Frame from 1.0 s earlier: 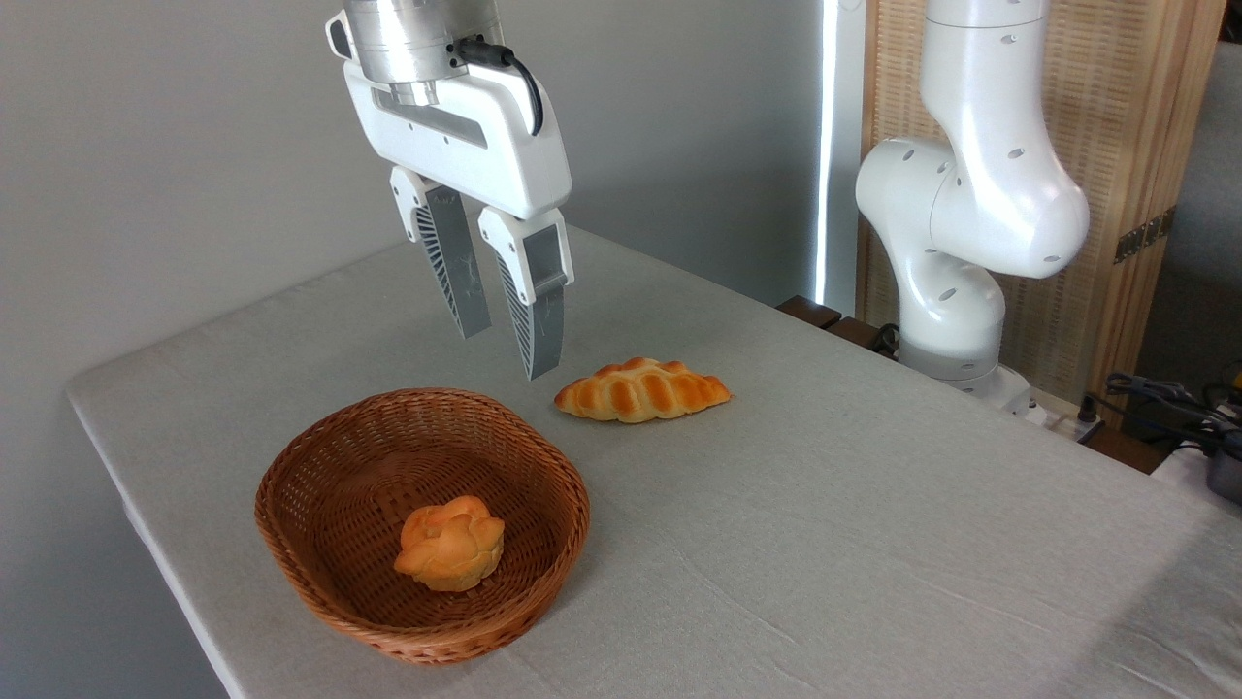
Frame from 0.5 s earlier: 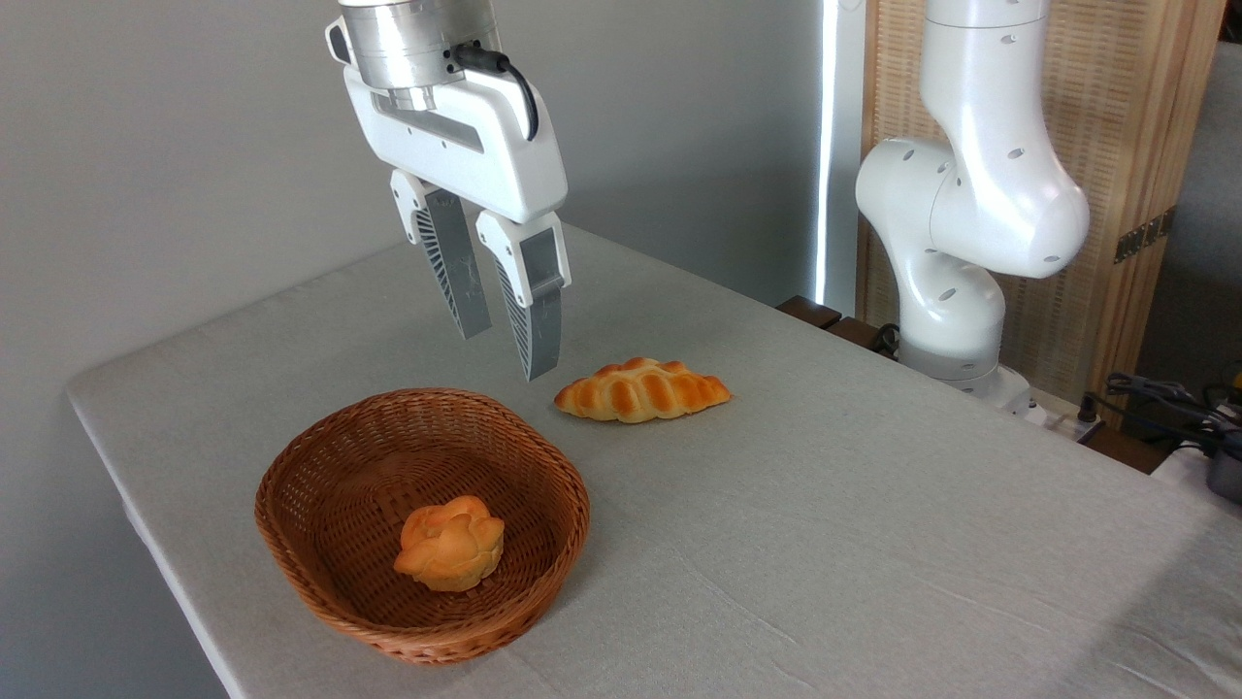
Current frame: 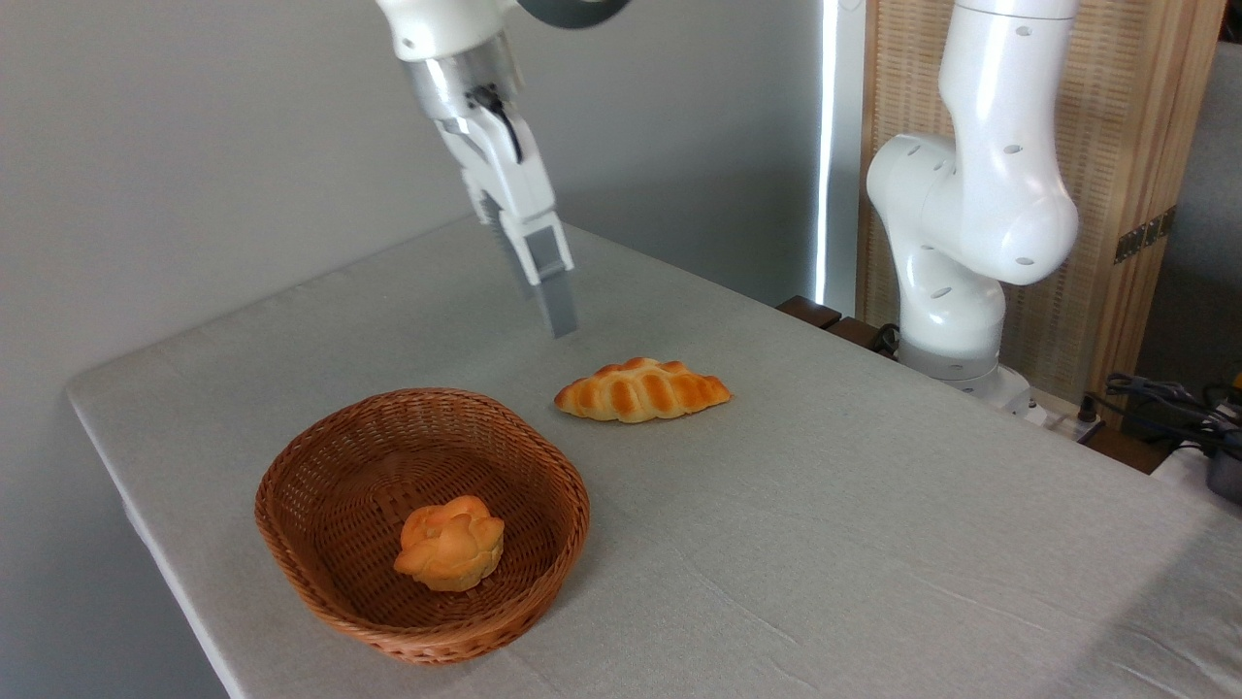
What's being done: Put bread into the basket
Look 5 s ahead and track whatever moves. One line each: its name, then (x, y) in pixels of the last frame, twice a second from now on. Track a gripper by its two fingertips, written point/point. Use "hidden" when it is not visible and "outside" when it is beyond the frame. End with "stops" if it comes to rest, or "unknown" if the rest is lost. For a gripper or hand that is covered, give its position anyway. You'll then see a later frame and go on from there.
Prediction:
long golden croissant: (642, 392) (642, 392) (642, 392) (642, 392) (626, 374) (517, 346) (415, 397) (399, 423) (384, 449) (391, 483) (396, 497)
white gripper with gray fingers: (528, 295)/(565, 332) (621, 351)/(646, 384) (623, 384)/(644, 419) (627, 392)/(644, 419) (611, 366)/(625, 389) (504, 338)/(527, 358) (401, 384)/(439, 410) (381, 401)/(429, 441) (361, 418)/(419, 472) (352, 427)/(415, 476) (382, 388)/(444, 433)

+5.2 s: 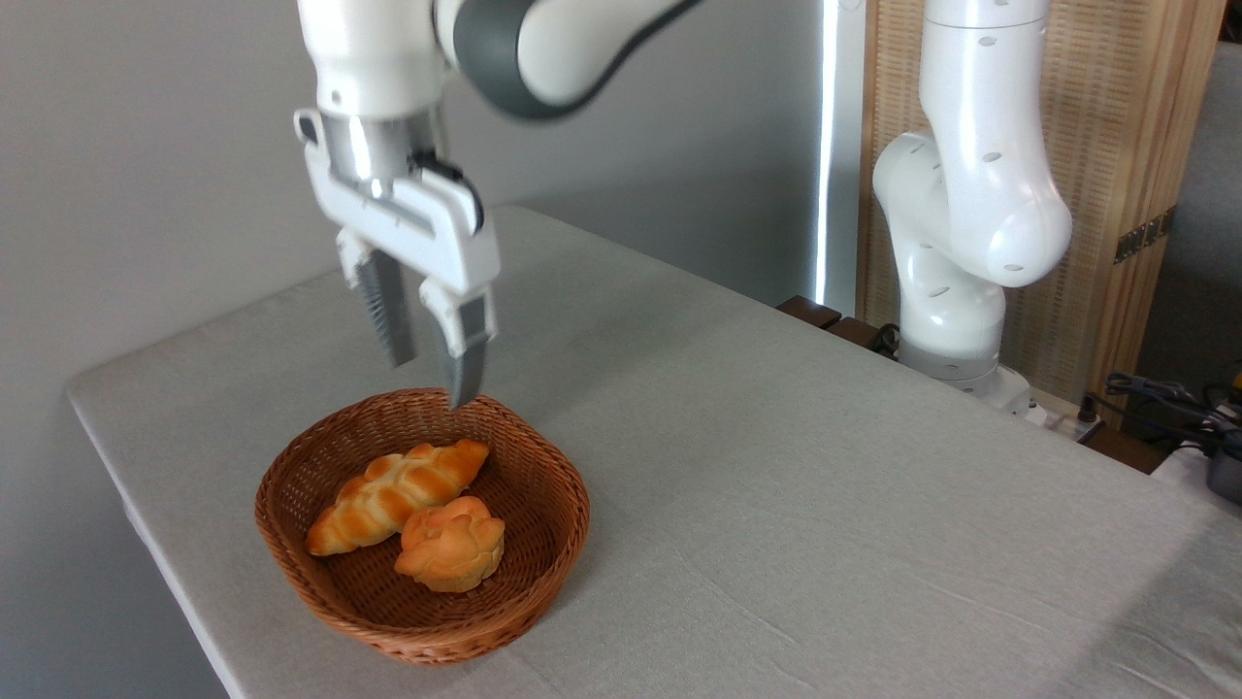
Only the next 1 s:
white gripper with gray fingers: (404, 361)/(464, 404) (459, 315)/(524, 355) (468, 310)/(536, 347)

